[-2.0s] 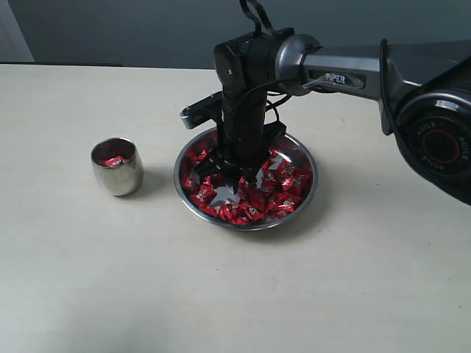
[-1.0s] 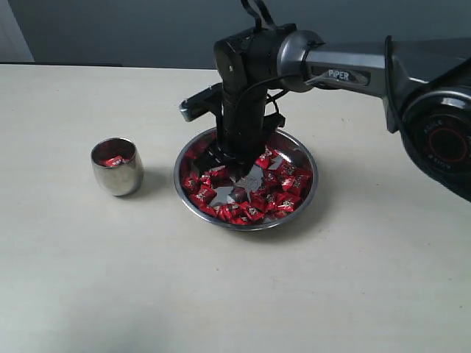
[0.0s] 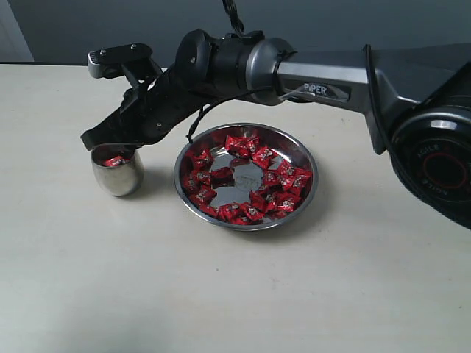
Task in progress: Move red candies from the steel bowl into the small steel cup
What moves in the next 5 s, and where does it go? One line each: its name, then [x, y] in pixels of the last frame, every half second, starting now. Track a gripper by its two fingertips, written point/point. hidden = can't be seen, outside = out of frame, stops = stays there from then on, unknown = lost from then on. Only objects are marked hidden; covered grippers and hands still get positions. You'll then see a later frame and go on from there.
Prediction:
robot's right gripper: [106, 145]/[117, 142] [103, 145]/[116, 141] [96, 148]/[122, 138] [190, 148]/[212, 138] [204, 174]/[225, 163] [207, 182]/[227, 171] [218, 178]/[218, 178] [217, 171]/[217, 171] [205, 175]/[225, 163] [204, 180]/[224, 168] [203, 179]/[223, 167]

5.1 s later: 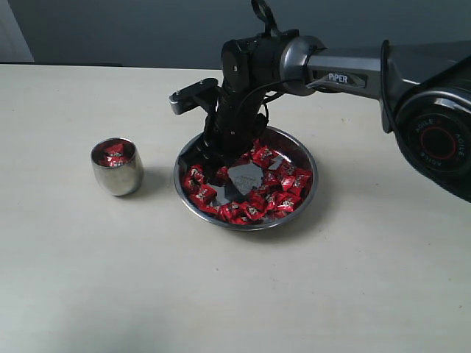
red wrapped candy: [258, 200] [258, 200] [258, 200] [258, 200] [258, 200] [259, 201] [223, 170] [164, 135] [112, 148] [119, 155] [120, 155]
robot's right gripper: [203, 179]/[223, 167] [207, 177]/[219, 171] [203, 160]/[215, 154] [243, 188]/[261, 175] [248, 198]/[265, 185] [252, 209]/[266, 198] [249, 186]/[251, 185] [151, 124]/[154, 123] [104, 139]/[107, 138] [101, 139]/[118, 134] [224, 159]/[238, 152]

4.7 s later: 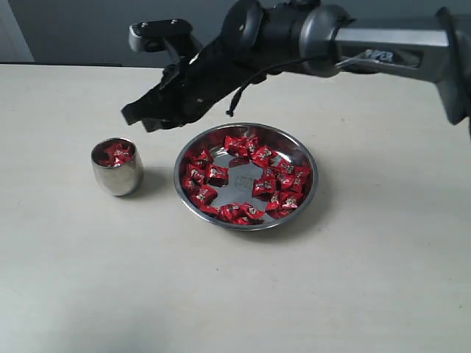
red wrapped candy: [263, 187] [264, 188] [265, 188] [265, 186] [265, 181] hidden hidden [107, 157] stops
robot's right gripper: [141, 127]/[157, 122] [243, 179]/[256, 172] [247, 195]/[265, 184] [256, 198]/[264, 192] [250, 176]/[258, 171] [148, 137]/[158, 133] [115, 143]/[126, 139] [112, 144]/[123, 139] [110, 143]/[121, 139] [108, 144]/[125, 137] [227, 184]/[240, 176]

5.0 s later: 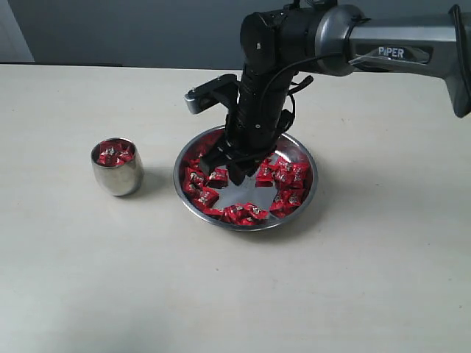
red wrapped candy: [255, 211] [255, 211] [255, 211] [256, 211] [255, 212] [246, 197] [234, 171] [170, 132] [102, 144] [106, 156] [106, 159]
robot's right gripper: [227, 184]/[240, 176] [238, 195]/[251, 186] [241, 205]/[260, 191] [232, 211]/[251, 198] [232, 214]/[249, 204] [238, 206]/[238, 206] [226, 174]/[226, 174] [163, 124]/[163, 124] [96, 132]/[96, 132] [99, 138]/[99, 138] [107, 153]/[107, 153]

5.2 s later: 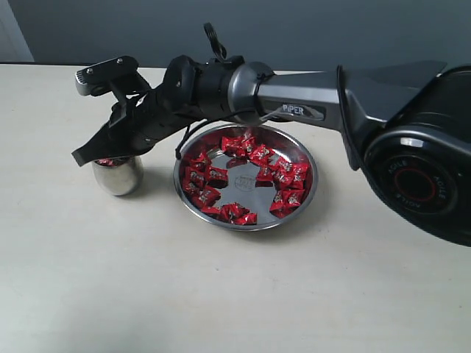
red wrapped candy: [265, 176] [265, 176] [265, 176] [265, 176] [265, 176] [265, 176] [266, 177] [266, 178] [266, 178] [179, 138] [112, 140]
robot's right gripper: [100, 151]/[105, 149] [88, 141]/[107, 133] [150, 139]/[164, 129] [183, 154]/[195, 143] [250, 149]/[263, 143] [247, 171]/[267, 159] [246, 172]/[265, 161] [251, 179]/[270, 168] [259, 175]/[264, 173] [168, 135]/[172, 133] [104, 147]/[111, 144]

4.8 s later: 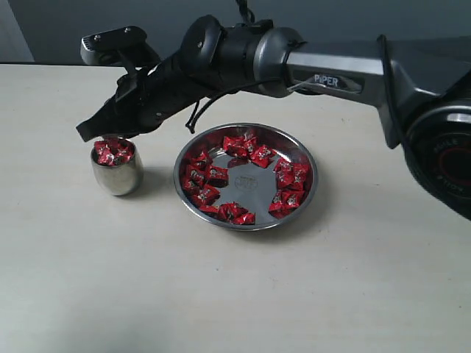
red wrapped candy: [112, 137] [111, 146] [110, 153] stops
robot's right gripper: [100, 130]/[105, 129] [100, 152]/[117, 146] [93, 133]/[110, 126] [132, 122]/[148, 114] [207, 163]/[220, 153] [202, 176]/[222, 161] [201, 181]/[221, 166] [206, 182]/[219, 173] [207, 173]/[215, 167] [117, 121]/[129, 116] [101, 145]/[112, 140]

